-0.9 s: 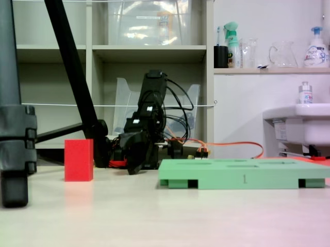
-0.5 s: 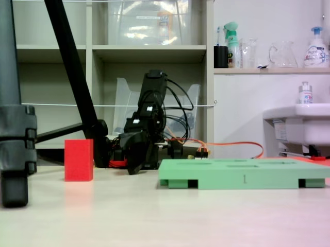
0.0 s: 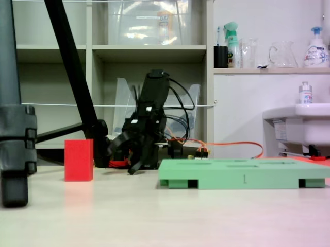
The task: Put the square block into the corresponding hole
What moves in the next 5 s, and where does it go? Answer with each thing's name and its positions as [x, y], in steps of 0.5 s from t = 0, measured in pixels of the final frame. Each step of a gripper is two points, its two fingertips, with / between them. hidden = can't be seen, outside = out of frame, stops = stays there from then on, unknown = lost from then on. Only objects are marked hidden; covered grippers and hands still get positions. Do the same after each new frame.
red square block: [79, 160] [79, 160] [79, 160] [79, 160] [80, 160] [85, 158] [89, 156] [98, 142] [108, 128] [176, 115] [228, 125]
gripper: [121, 165]/[134, 177] [100, 133]/[118, 136] [84, 122]/[109, 124] [69, 141]/[105, 140] [61, 158]/[97, 156] [73, 168]/[96, 167] [75, 167]/[98, 165] [75, 164]/[98, 161] [86, 138]/[106, 139] [161, 116]/[181, 115] [219, 124]/[240, 117]

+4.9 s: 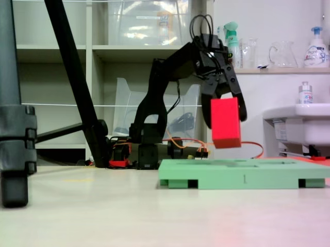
red square block: [226, 123] [235, 135] [239, 143] [243, 149] [242, 151] [241, 156] [240, 158] [243, 161] stops
gripper: [212, 125]/[233, 119] [225, 135]/[247, 129] [230, 148]/[252, 144] [233, 154]/[255, 150] [232, 156]/[254, 152] [225, 161]/[248, 157] [210, 162]/[247, 155] [174, 43]/[205, 49] [159, 115]/[171, 134] [155, 154]/[154, 171] [154, 163]/[153, 177]

